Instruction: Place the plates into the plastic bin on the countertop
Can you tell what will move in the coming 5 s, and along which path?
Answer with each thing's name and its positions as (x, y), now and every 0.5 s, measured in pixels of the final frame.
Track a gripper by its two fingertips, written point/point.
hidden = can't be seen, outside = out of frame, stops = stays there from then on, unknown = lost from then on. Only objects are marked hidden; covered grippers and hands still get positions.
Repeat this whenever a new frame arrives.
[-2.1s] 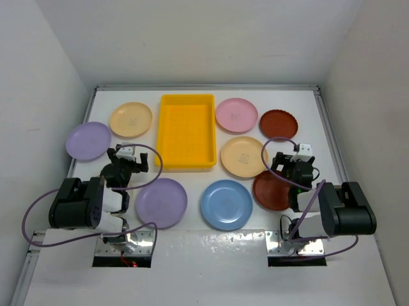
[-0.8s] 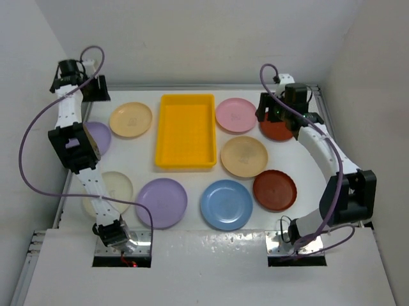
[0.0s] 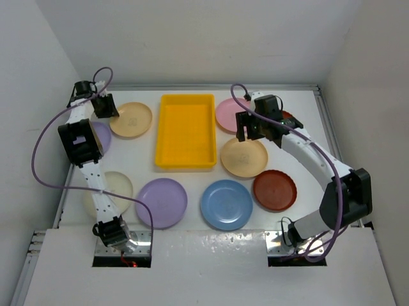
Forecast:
tan plate: (131, 119) (134, 111) (133, 66) (183, 126) (185, 133) stops
tan plate: (244, 156) (244, 156) (244, 156) (244, 156) (243, 156) (253, 144) (224, 108) (186, 124) (183, 130) (185, 134) (185, 134)
robot's left gripper: (112, 116)/(118, 115) (116, 110)/(116, 110) (106, 59)/(106, 59) (170, 119)/(170, 119) (161, 110)/(169, 112) (78, 106)/(91, 103) (56, 145)/(68, 139) (54, 147)/(66, 141) (56, 149)/(68, 143) (57, 149)/(69, 143) (69, 158)/(76, 154)
robot's right gripper: (238, 135)/(254, 132) (238, 134)/(254, 130) (254, 138)/(270, 140) (258, 149)/(274, 152) (261, 161)/(272, 163) (273, 149)/(273, 149) (243, 91)/(243, 91) (208, 120)/(208, 120) (205, 126)/(205, 126) (195, 128)/(208, 126) (192, 116)/(207, 110)

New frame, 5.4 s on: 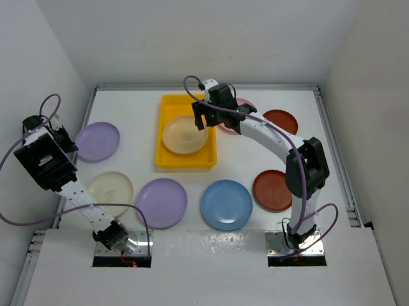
purple plate: (97, 141) (106, 116) (153, 101) (181, 125) (185, 133) stops
pink plate: (236, 115) (236, 115) (236, 115) (236, 115) (236, 115) (236, 115) (232, 111) (243, 79) (182, 113) (183, 131) (183, 132)
robot's left gripper: (77, 148)/(77, 148) (82, 121)/(82, 121) (126, 95)/(126, 95) (164, 117)/(164, 117) (165, 123)/(169, 123) (154, 114)/(162, 115) (145, 117)/(153, 119) (106, 124)/(116, 124) (93, 141)/(103, 141) (93, 142)/(104, 142) (97, 175)/(108, 179)
robot's right gripper: (198, 122)/(213, 116) (216, 115)/(233, 111) (230, 120)/(247, 118) (238, 123)/(255, 122) (240, 118)/(257, 122) (244, 126)/(252, 133) (247, 124)/(247, 124) (260, 94)/(260, 94) (204, 112)/(204, 112) (203, 128)/(206, 128) (199, 127)/(210, 126)

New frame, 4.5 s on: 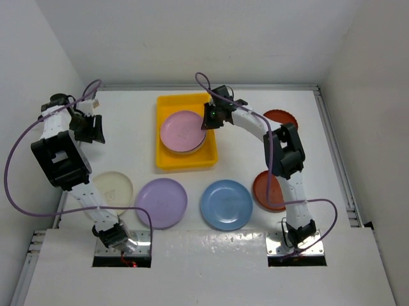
cream plate: (108, 195) (108, 195) (110, 195) (109, 142) (157, 105) (176, 121) (183, 130) stops
blue plate: (226, 205) (226, 205) (226, 205) (226, 205) (226, 205) (226, 205) (226, 205) (219, 197) (210, 179) (200, 157) (186, 131)
robot's left gripper: (93, 141)/(104, 142) (97, 173)/(108, 177) (95, 184)/(97, 185) (80, 143)/(80, 143) (142, 104)/(142, 104) (163, 119)/(164, 119) (161, 123)/(167, 125) (158, 119)/(166, 122) (154, 117)/(162, 120) (147, 115)/(156, 119) (129, 117)/(140, 120)
robot's right gripper: (203, 128)/(205, 128) (199, 128)/(209, 127) (199, 112)/(211, 111) (224, 120)/(237, 120) (234, 134)/(248, 136) (239, 151)/(252, 152) (234, 179)/(246, 176) (236, 182)/(237, 182) (237, 180)/(237, 180) (225, 149)/(225, 149) (206, 118)/(206, 118)

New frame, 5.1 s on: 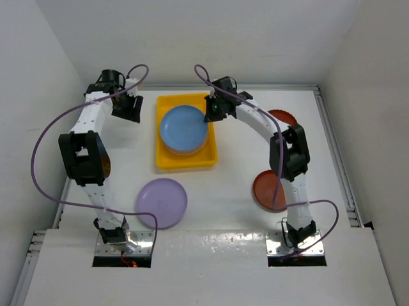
purple plate: (161, 203) (161, 203) (161, 203) (160, 203) (155, 204) (161, 192) (179, 148) (180, 124) (183, 129) stops
dark red scalloped plate: (275, 190) (275, 190) (275, 190) (275, 190) (275, 190) (275, 190) (275, 190) (275, 190) (275, 190) (274, 190) (260, 158)
robot's left gripper: (128, 118)/(140, 121) (128, 122)/(139, 125) (130, 137)/(142, 147) (137, 181)/(147, 194) (144, 189)/(144, 189) (150, 173)/(150, 173) (169, 123)/(169, 123) (161, 114)/(161, 114) (160, 117)/(164, 118) (156, 116)/(161, 117) (146, 106)/(152, 109)
robot's right gripper: (206, 120)/(206, 120) (203, 123)/(205, 123) (201, 126)/(212, 125) (211, 120)/(224, 118) (229, 139)/(243, 137) (247, 143)/(262, 144) (266, 141)/(280, 146) (280, 154)/(292, 162) (285, 171)/(299, 181) (288, 189)/(295, 194) (288, 185)/(288, 185)

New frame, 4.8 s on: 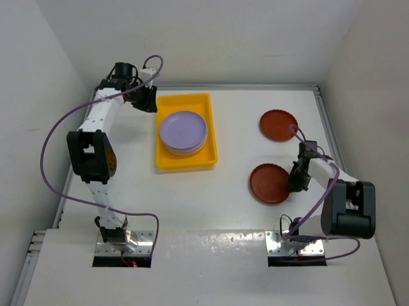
dark red scalloped plate: (270, 184) (242, 111) (202, 102) (181, 117) (182, 126) (182, 130) stops
dark red scalloped plate: (279, 125) (279, 125) (279, 125) (279, 125) (279, 125) (279, 125) (279, 125) (279, 125) (274, 123) (245, 98) (193, 112)
robot's left gripper: (150, 108)/(156, 110) (131, 112)/(137, 113) (115, 122)/(122, 123) (112, 123)/(119, 124) (110, 124)/(116, 124) (109, 124)/(116, 124) (106, 124)/(114, 124) stops
robot's right gripper: (289, 191)/(290, 191) (280, 123)/(280, 123) (207, 95)/(207, 95) (203, 118)/(203, 118) (201, 125)/(204, 125) (197, 114)/(210, 115) (278, 124)/(288, 130) (291, 131)/(297, 137) (292, 137)/(292, 137) (269, 107)/(269, 107) (201, 103)/(201, 103)

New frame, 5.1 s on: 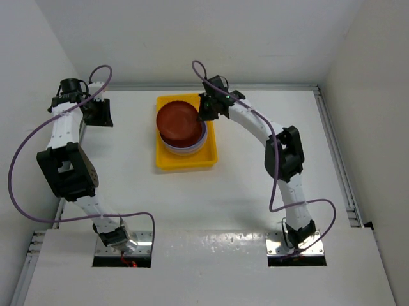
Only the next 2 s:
dark red scalloped plate: (179, 120) (183, 130) stops
robot's left gripper: (104, 124)/(112, 124) (104, 125)/(113, 126) (104, 125)/(112, 125) (104, 144)/(112, 145) (102, 165)/(111, 165)
robot's right gripper: (200, 118)/(200, 118) (198, 124)/(205, 124) (209, 113)/(217, 113) (280, 151)/(301, 160) (285, 168)/(303, 181)

